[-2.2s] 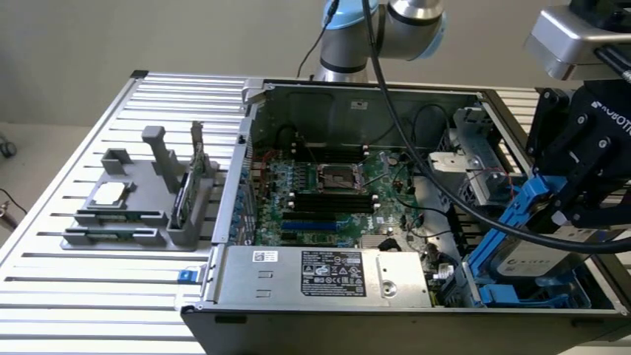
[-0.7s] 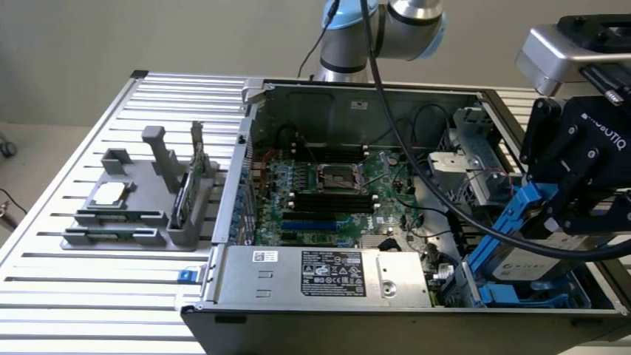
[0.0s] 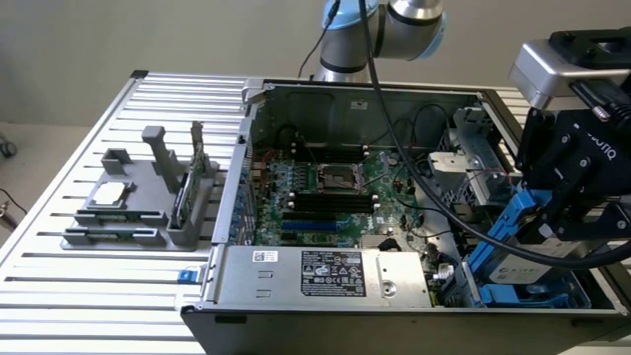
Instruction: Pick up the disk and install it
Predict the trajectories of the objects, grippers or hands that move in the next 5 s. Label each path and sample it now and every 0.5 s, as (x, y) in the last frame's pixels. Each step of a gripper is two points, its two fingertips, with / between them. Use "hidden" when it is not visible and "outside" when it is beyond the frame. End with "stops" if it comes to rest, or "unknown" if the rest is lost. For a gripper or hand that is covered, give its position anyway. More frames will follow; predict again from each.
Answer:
hard disk in blue caddy: (534, 244) (532, 247) (529, 250) (526, 253) (523, 256) (520, 259) (517, 263) (514, 266) (512, 268) (508, 275) (503, 286)
gripper: (514, 225)/(524, 244) (511, 228)/(521, 248) (508, 232)/(517, 251) (505, 236)/(514, 255) (502, 239)/(511, 258) (499, 242)/(508, 261) (496, 245)/(505, 264) (493, 248)/(502, 267) (490, 251)/(499, 270) stops

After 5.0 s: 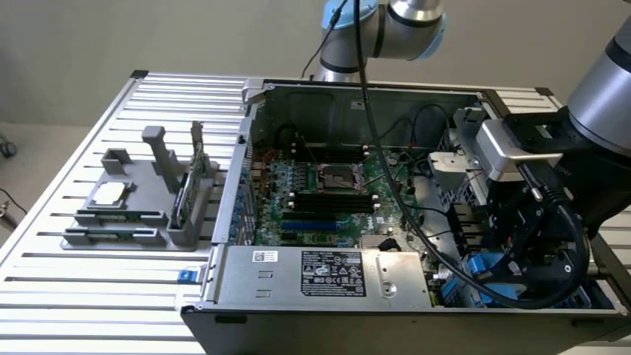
gripper: (488, 250)/(499, 275) (490, 248)/(501, 273) (498, 242)/(511, 268) (504, 243)/(516, 267) (514, 252)/(517, 258) (516, 258)/(516, 258) (514, 261)/(515, 262) (514, 265)/(514, 265) (512, 267)/(512, 268) (511, 268)/(511, 269) (518, 261)/(519, 262)

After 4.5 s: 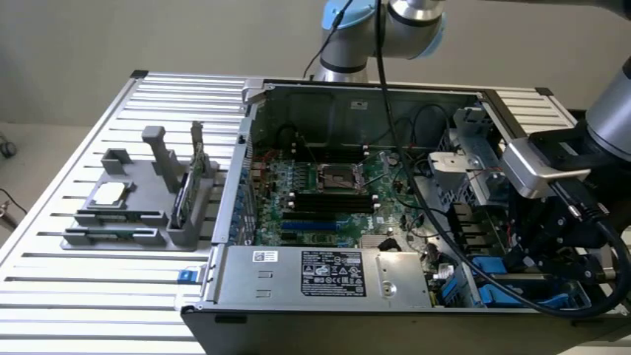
gripper: (511, 268)/(511, 269) (518, 261)/(519, 262) (528, 252)/(528, 252) (536, 242)/(537, 242) stops

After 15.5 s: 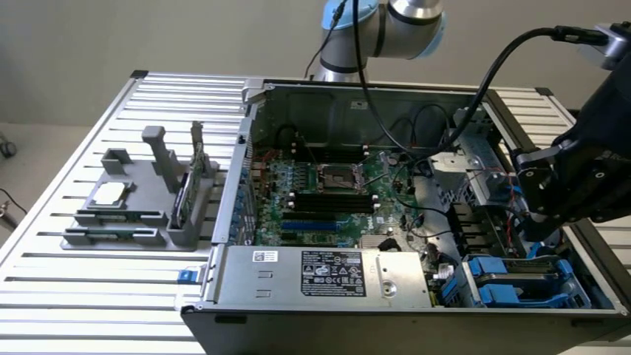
gripper: (528, 237)/(528, 237) (528, 237)/(527, 237) (528, 237)/(527, 237) (527, 237)/(526, 237) (525, 237)/(525, 237) (524, 236)/(524, 236) (526, 235)/(526, 235) (529, 235)/(529, 234) (532, 234)/(531, 234) (535, 233)/(534, 233) (544, 232)/(544, 232)

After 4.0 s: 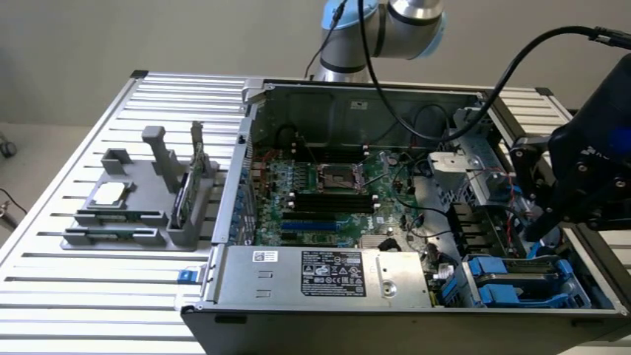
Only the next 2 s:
gripper: (532, 234)/(531, 234) (535, 233)/(534, 233) (544, 232)/(544, 232) (558, 232)/(557, 232) (559, 237)/(559, 237)

